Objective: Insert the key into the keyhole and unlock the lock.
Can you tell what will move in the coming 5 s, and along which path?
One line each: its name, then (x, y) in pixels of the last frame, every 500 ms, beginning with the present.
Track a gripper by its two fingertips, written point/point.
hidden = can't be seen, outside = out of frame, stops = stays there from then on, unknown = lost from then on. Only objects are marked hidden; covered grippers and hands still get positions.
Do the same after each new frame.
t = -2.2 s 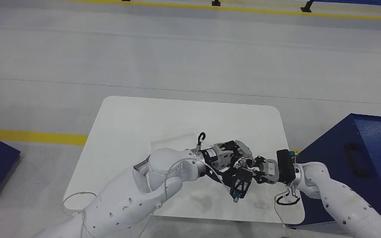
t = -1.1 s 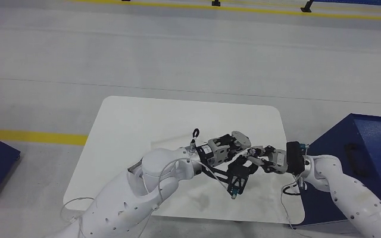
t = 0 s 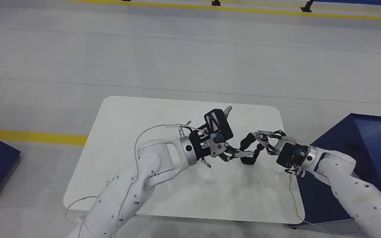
black chain lock: (251, 148) (254, 141) (251, 144) (250, 146) (250, 147) (250, 148) (251, 151) stops
robot's left gripper: (233, 108)/(255, 155) (239, 122)/(269, 134) (242, 130)/(264, 138) (248, 134)/(260, 138) (246, 137)/(255, 140) (251, 139)/(251, 139) (252, 142)/(252, 143) (251, 143)/(252, 143) (251, 142)/(252, 142) (251, 143)/(252, 143) (253, 147)/(254, 147)
robot's right gripper: (255, 135)/(256, 133) (263, 127)/(264, 126) (256, 131)/(257, 129) (253, 132)/(254, 130) (254, 131)/(255, 129) (254, 132)/(255, 130) (253, 135)/(254, 133) (252, 137)/(252, 135) (250, 139)/(251, 137) (250, 140)/(250, 138) (249, 142)/(250, 140)

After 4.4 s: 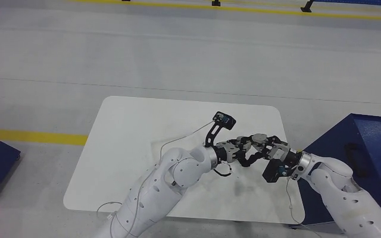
black chain lock: (251, 152) (250, 153) (249, 154) (248, 155) (247, 155) (247, 155) (244, 155) (241, 155) (239, 155) (235, 157) (235, 157)
small silver key: hidden hidden hidden hidden hidden hidden (249, 149) (245, 149) (241, 149) (231, 156) hidden
robot's left gripper: (251, 143)/(251, 143) (253, 146)/(253, 146) (253, 147)/(253, 147) (250, 147)/(251, 147) (253, 150)/(253, 150) (254, 151)/(254, 151) (251, 146)/(251, 147) (246, 145)/(246, 146) (249, 142)/(249, 143) (237, 153)/(237, 153) (233, 162)/(233, 163)
robot's right gripper: (250, 139)/(251, 137) (249, 142)/(250, 140) (248, 143)/(248, 141) (246, 145)/(247, 143) (246, 147)/(246, 145) (246, 148)/(246, 145) (245, 150)/(247, 141) (253, 156)/(263, 123) (259, 157)/(270, 119) (258, 155)/(271, 118) (258, 152)/(273, 117)

